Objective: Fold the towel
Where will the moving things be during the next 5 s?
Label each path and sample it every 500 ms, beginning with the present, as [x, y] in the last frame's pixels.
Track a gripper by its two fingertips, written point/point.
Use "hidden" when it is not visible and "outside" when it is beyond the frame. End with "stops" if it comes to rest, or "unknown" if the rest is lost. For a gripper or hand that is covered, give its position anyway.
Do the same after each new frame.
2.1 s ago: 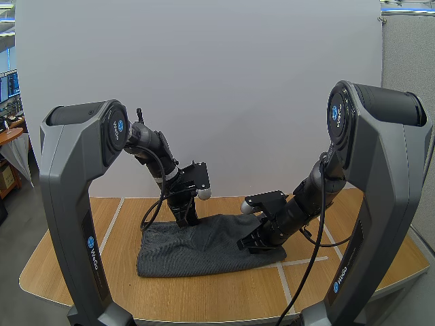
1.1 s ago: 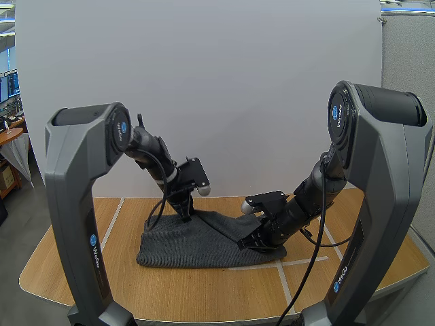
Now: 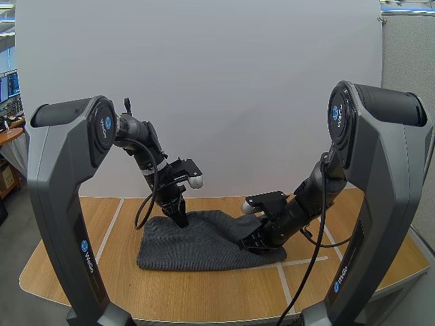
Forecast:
dark grey towel: [208, 242] [208, 242] [209, 243] [209, 243] [210, 243] [214, 243] [221, 243] [222, 243] [216, 242] [211, 240] [211, 240]
left gripper: [184, 228]/[187, 225] [171, 232]/[174, 230] [165, 235]/[168, 233] [162, 236]/[165, 234] [162, 236]/[165, 234] [163, 236]/[167, 234] [166, 236]/[169, 234] [166, 236]/[170, 234] [158, 231]/[161, 229] [154, 219]/[157, 216] [158, 217]/[162, 213]
right gripper: [250, 252]/[253, 253] [250, 252]/[253, 253] [245, 244]/[247, 246] [236, 234]/[238, 236] [227, 225]/[229, 227] [242, 223]/[245, 225] [258, 223]/[260, 225] [267, 222]/[269, 224] [281, 204]/[284, 206] [281, 195]/[284, 198] [253, 209]/[257, 212]

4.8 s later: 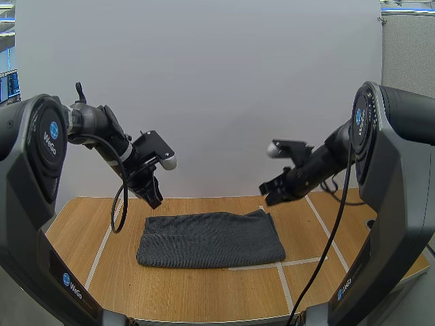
left gripper: [157, 206]/[161, 202] [159, 233]/[163, 230] [156, 241]/[160, 238] [152, 249]/[156, 247] [149, 257]/[153, 255] [148, 252]/[152, 249] [144, 212]/[149, 208] [149, 190]/[154, 184] [156, 171]/[161, 165] [155, 149]/[161, 143] [152, 142]/[158, 136]
right gripper: [266, 202]/[269, 206] [235, 218]/[238, 221] [244, 219]/[248, 222] [254, 221]/[257, 223] [264, 222]/[267, 225] [282, 215]/[285, 217] [280, 216]/[295, 215] [269, 232]/[292, 231] [261, 237]/[281, 238] [251, 234]/[268, 236] [254, 232]/[263, 233]

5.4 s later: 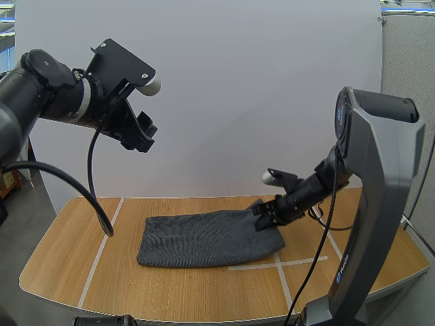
dark grey towel: [211, 238] [194, 238] [174, 238] [155, 232] [154, 235] [151, 237] [149, 235] [149, 235] [150, 235] [164, 234] [195, 231]
left gripper: [150, 137]/[156, 130] [154, 117]/[163, 108] [156, 108]/[165, 97] [156, 107]/[165, 96] [156, 107]/[165, 96] [156, 107]/[165, 96] [137, 121]/[142, 109] [119, 134]/[125, 118] [106, 151]/[116, 120] [107, 153]/[118, 123] [118, 161]/[129, 133]
right gripper: [256, 230]/[260, 230] [218, 223]/[222, 223] [184, 225]/[187, 224] [154, 210]/[158, 210] [141, 222]/[145, 222] [126, 223]/[139, 223] [152, 222]/[170, 219] [160, 230]/[164, 230] [155, 237]/[158, 239] [176, 245]/[179, 246] [210, 240]/[214, 241]

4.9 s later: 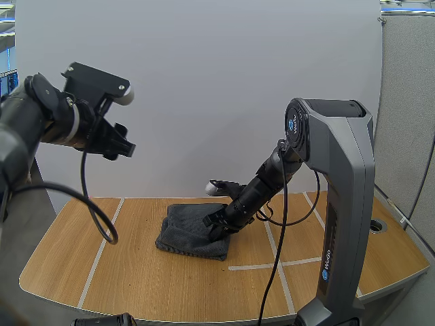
left gripper: [114, 158]/[125, 130] [131, 170]/[143, 144] [147, 163]/[148, 160] [146, 196]/[152, 191] [161, 217]/[166, 213] [170, 240]/[175, 236] [174, 240]/[179, 236] [174, 240]/[179, 236] [173, 241]/[177, 238] [169, 250]/[173, 246] [169, 247]/[173, 243]
right gripper: [210, 240]/[213, 241] [211, 240]/[214, 242] [211, 241]/[214, 242] [211, 241]/[214, 242] [211, 241]/[214, 242] [211, 241]/[215, 242] [212, 236]/[215, 238] [212, 239]/[216, 241] [213, 244]/[216, 246] [214, 244]/[218, 245] [217, 224]/[220, 226]

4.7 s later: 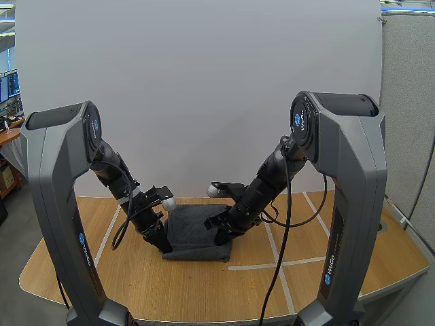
dark grey towel: [198, 232] [197, 232] [197, 232] [197, 232] [197, 232] [197, 232] [197, 232] [197, 232] [199, 232] [197, 232] [155, 223]
left gripper: [167, 253]/[171, 250] [169, 236]/[174, 232] [167, 193]/[172, 187] [161, 209]/[166, 204] [164, 229]/[168, 225] [168, 225]/[172, 219] [172, 223]/[173, 218] [176, 228]/[172, 227] [183, 227]/[178, 229] [175, 229]/[174, 227] [134, 217]/[134, 214]
right gripper: [215, 244]/[218, 245] [222, 217]/[227, 219] [243, 214]/[258, 214] [237, 215]/[258, 215] [235, 216]/[257, 217] [235, 217]/[256, 217] [235, 217]/[256, 217] [235, 217]/[256, 217] [235, 217]/[256, 217] [236, 217]/[254, 217] [242, 215]/[246, 216]

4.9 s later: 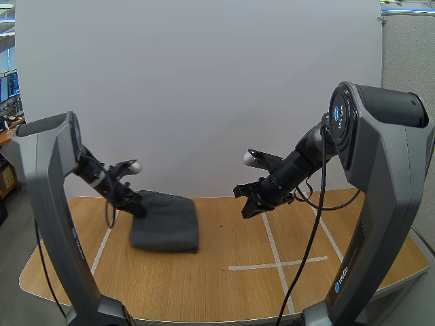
dark grey towel: [165, 223] [116, 223] [87, 217] [80, 213] [74, 211] [75, 213] [77, 213] [77, 219] stops
left gripper: [143, 217]/[143, 214] [94, 217]/[94, 214] [62, 209]/[63, 206] [55, 207]/[55, 204] [48, 205]/[50, 202] [52, 208]/[53, 205] [66, 206]/[56, 209] [58, 173]/[60, 167] [53, 128]/[53, 114] [54, 92]/[52, 72] [58, 85]/[56, 65]
right gripper: [243, 217]/[246, 218] [241, 208]/[245, 210] [241, 187]/[244, 190] [242, 183]/[246, 185] stops

